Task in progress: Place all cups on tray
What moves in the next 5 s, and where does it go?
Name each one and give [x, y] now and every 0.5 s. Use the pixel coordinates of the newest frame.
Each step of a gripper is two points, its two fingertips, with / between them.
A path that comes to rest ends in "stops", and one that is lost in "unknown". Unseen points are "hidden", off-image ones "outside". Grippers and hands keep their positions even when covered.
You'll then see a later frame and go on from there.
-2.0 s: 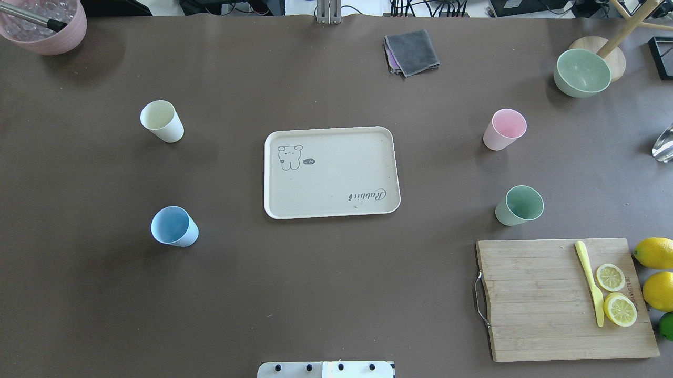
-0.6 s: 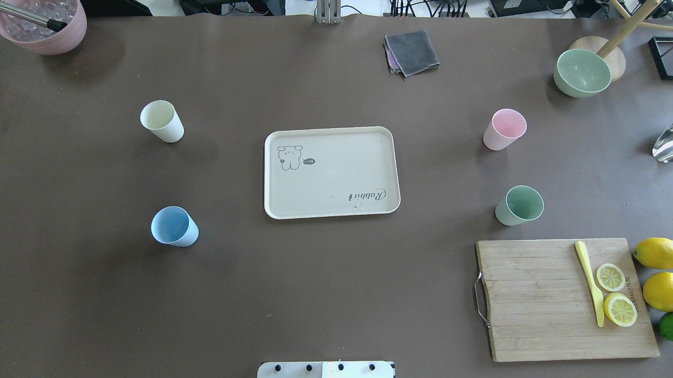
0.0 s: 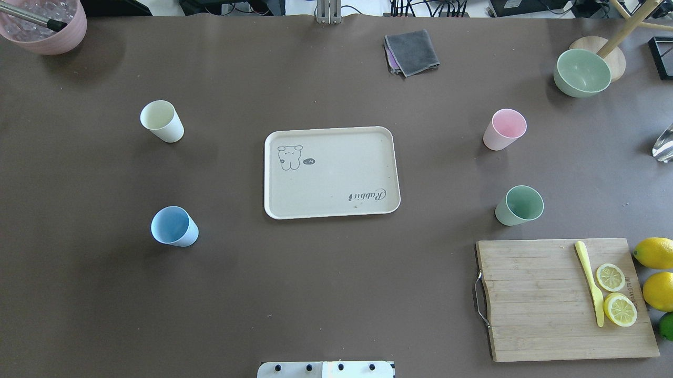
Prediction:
robot's left gripper: outside outside outside outside outside outside outside outside outside outside/[24, 110] outside/[28, 110]
robot's right gripper: outside outside outside outside outside outside outside outside [628, 143]/[667, 142] [543, 156]/[583, 157] [486, 175]/[525, 178]

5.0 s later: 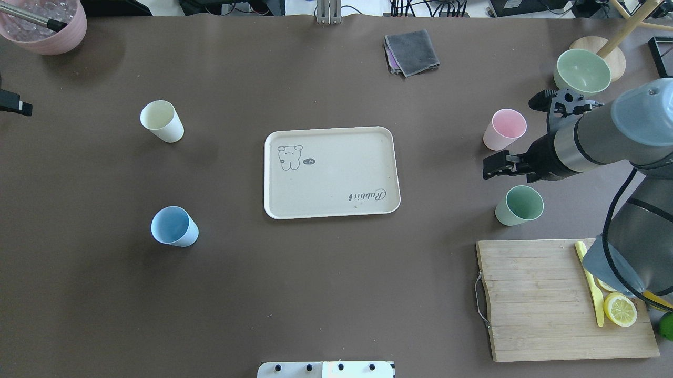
green cup: [519, 206] [519, 206] [519, 206] [517, 204] [504, 194] [487, 181] [457, 161] [427, 141] [398, 122] [386, 130] [374, 149]
robot's left gripper: outside/[28, 110] outside/[31, 111] outside/[39, 115] [4, 116]/[44, 118] [4, 116]/[44, 117] [6, 115]/[47, 116] [65, 129]/[103, 127] [114, 167]/[152, 168] [128, 194]/[164, 197] [135, 214]/[171, 218] [141, 220]/[171, 224]
robot's right gripper: [486, 174]/[525, 178] [503, 188]/[543, 188] [515, 193]/[555, 193] [517, 194]/[554, 194] [522, 194]/[525, 194] [505, 176]/[506, 176] [472, 154]/[473, 154] [442, 131]/[443, 131] [415, 118]/[416, 118] [402, 124]/[403, 124] [389, 144]/[390, 144]

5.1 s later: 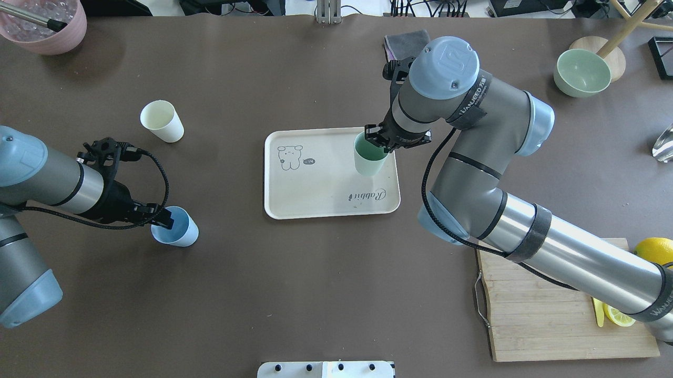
green cup: [371, 153] [372, 158] [372, 164] stops
blue cup: [175, 227] [192, 212] [210, 197] [230, 183] [259, 171] [285, 165] [294, 183] stops
robot's left gripper: [143, 220]/[171, 224] [158, 223]/[162, 223] [167, 217]/[168, 217] [214, 180]/[215, 180] [255, 159]/[256, 159] [268, 165]/[270, 164] [276, 180]/[277, 180] [267, 177]/[289, 177] [258, 164]/[296, 162] [249, 157]/[288, 155] [228, 146]/[265, 145]
robot's right gripper: [387, 148]/[388, 148] [382, 157]/[383, 157] [369, 154]/[395, 155] [367, 137]/[408, 140] [406, 100]/[447, 103] [461, 67]/[503, 70] [492, 62]/[533, 64] [503, 73]/[542, 75] [513, 90]/[550, 92] [512, 118]/[549, 119] [505, 131]/[540, 131]

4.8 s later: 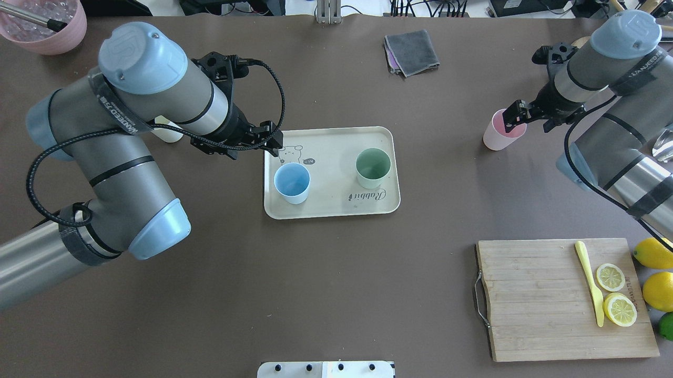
pink cup: [505, 129] [504, 128] [497, 116] [475, 92] [449, 79] [425, 88] [400, 104] [381, 111] [376, 117] [373, 122] [370, 128]
cream cup: [162, 121] [162, 121] [162, 121] [162, 121] [162, 121] [162, 121] [162, 121] [162, 121] [178, 106] [195, 89] [213, 73]
robot's left gripper: [237, 154]/[276, 152] [197, 122]/[236, 123] [153, 100]/[195, 105] [116, 100]/[155, 111] [112, 96]/[148, 105] [116, 90]/[151, 98] [122, 94]/[157, 101] [133, 106]/[163, 112] [151, 112]/[155, 113] [170, 93]/[172, 93] [199, 74]/[200, 74]
robot's right gripper: [507, 129]/[542, 128] [509, 134]/[522, 134] [507, 120]/[508, 120] [488, 96]/[489, 96] [460, 83]/[461, 83] [437, 92]/[438, 92] [413, 107]/[414, 107] [393, 115]/[394, 115] [387, 115]/[389, 115] [382, 123]/[383, 123] [383, 130]/[384, 130]

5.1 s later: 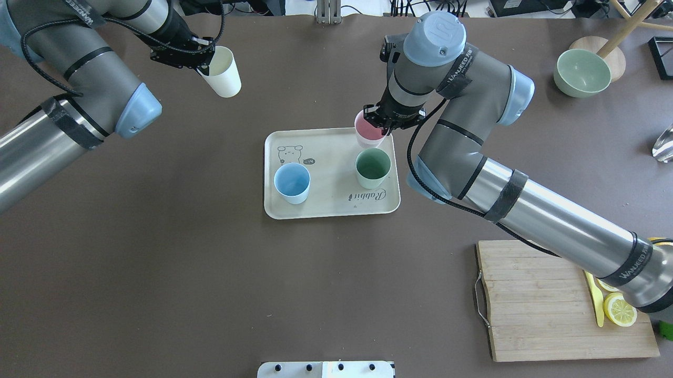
cream cup: [219, 71] [243, 82] [265, 101] [289, 135] [297, 147] stops
robot's left gripper: [205, 73]/[206, 72] [226, 82]/[228, 82] [249, 103]/[251, 103] [275, 137]/[276, 136] [284, 149]/[286, 149] [281, 149]/[287, 148] [255, 122]/[288, 119] [203, 79]/[243, 79] [117, 69]/[159, 74] [46, 77]/[90, 80] outside/[14, 99]
robot's right gripper: [384, 131]/[385, 131] [382, 133]/[387, 133] [373, 112]/[398, 115] [387, 73]/[426, 82] [408, 62]/[448, 70] [415, 64]/[455, 72] [434, 69]/[474, 76] [482, 93]/[522, 98] [545, 99]/[587, 104] [562, 88]/[604, 92] [634, 81]/outside

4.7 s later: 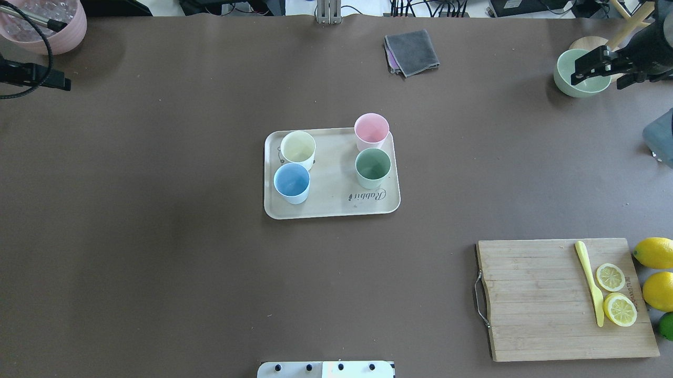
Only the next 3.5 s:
robot's left gripper: [21, 79]/[65, 84] outside outside outside outside stops
robot's right gripper: [575, 81]/[617, 85] outside outside outside outside outside stops

